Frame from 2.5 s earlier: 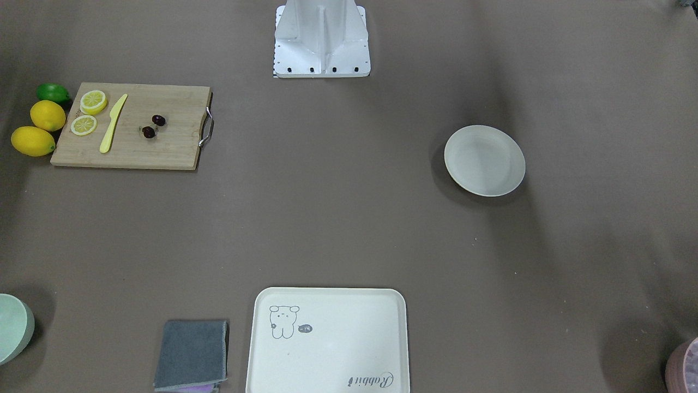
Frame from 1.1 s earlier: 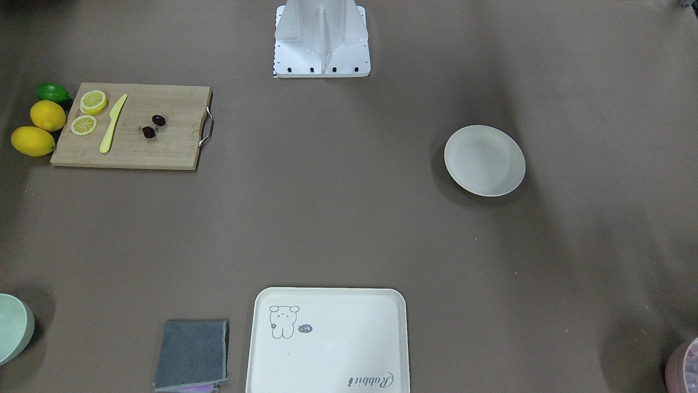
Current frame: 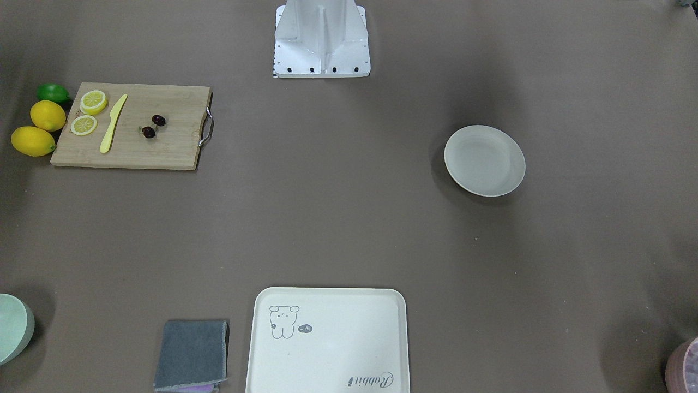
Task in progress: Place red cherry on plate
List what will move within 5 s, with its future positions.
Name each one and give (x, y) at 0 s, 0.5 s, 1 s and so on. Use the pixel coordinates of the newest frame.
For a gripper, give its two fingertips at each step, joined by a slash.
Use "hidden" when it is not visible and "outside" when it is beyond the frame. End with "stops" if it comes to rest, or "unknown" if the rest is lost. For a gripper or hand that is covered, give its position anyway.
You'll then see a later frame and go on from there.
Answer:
round white plate: (484, 160) (484, 160) (484, 160) (484, 160) (484, 160) (484, 161) (481, 162) (479, 163) (458, 167) (423, 173) (389, 175)
robot's left gripper: outside outside/(696, 80) (664, 114)/(640, 107) (560, 146)/(531, 143) (521, 163)/(492, 161) (526, 165)/(496, 162) (532, 164)/(503, 160) (517, 165)/(511, 164) (512, 162)/(511, 162) (507, 166)/(506, 166) (411, 167)/(410, 167)

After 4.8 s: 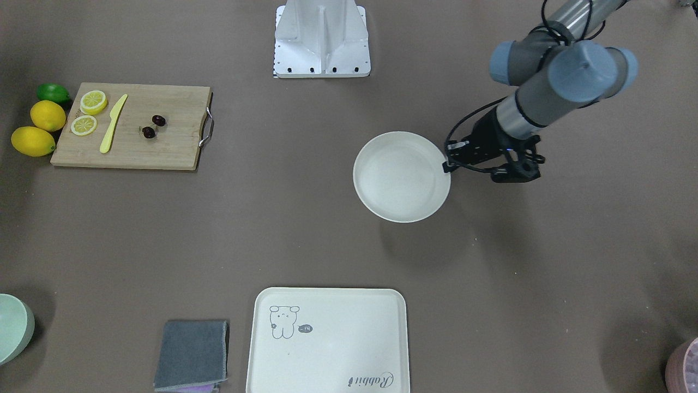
round white plate: (401, 177) (368, 173) (334, 169) (319, 173) (321, 185) (323, 193) stops
robot's left gripper: (447, 170)/(446, 170) (373, 158)/(371, 158) (353, 158)/(352, 158) (363, 182)/(362, 182) (369, 182)/(352, 183) (409, 168)/(376, 170) (528, 173)/(489, 170) (673, 157)/(631, 152) outside/(691, 132) outside outside/(697, 119)
robot's right gripper: outside outside outside outside outside outside outside outside outside outside (53, 133)/(12, 139)

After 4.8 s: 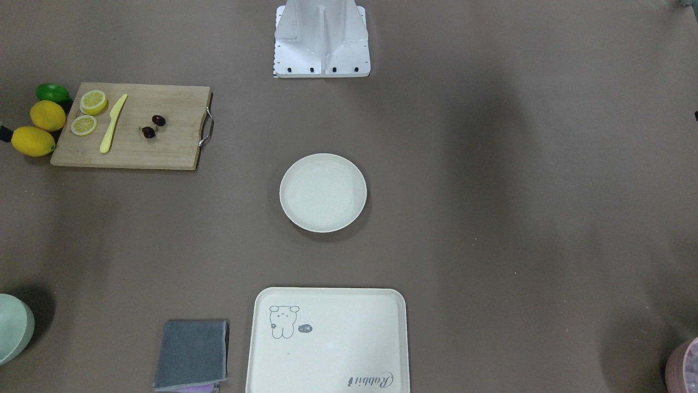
pair of dark red cherries: (153, 127) (153, 127) (153, 127) (153, 127) (153, 127) (153, 127) (155, 127) (189, 126) (225, 125) (257, 134) (284, 153)
robot's right gripper: (8, 139)/outside (97, 129)/(58, 133) (129, 128)/(91, 128) (150, 125)/(113, 124) (161, 131)/(126, 130) (164, 134)/(135, 133) (158, 135)/(146, 135) (163, 142)/(155, 141) (204, 139)/(195, 138) (274, 139)/(264, 137) (301, 172)/(292, 170)

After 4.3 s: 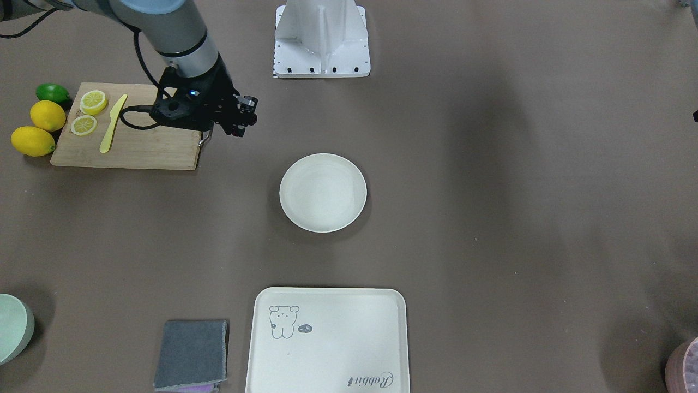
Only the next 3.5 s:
pair of dark red cherries: (244, 124) (271, 144) (298, 164) (311, 179) (311, 187) stops
robot's right gripper: (243, 136)/(233, 135) (293, 155)/(284, 153) (305, 181)/(296, 179) (314, 185)/(292, 180) (259, 177)/(218, 169) (141, 165)/(94, 159) (0, 157)/outside outside

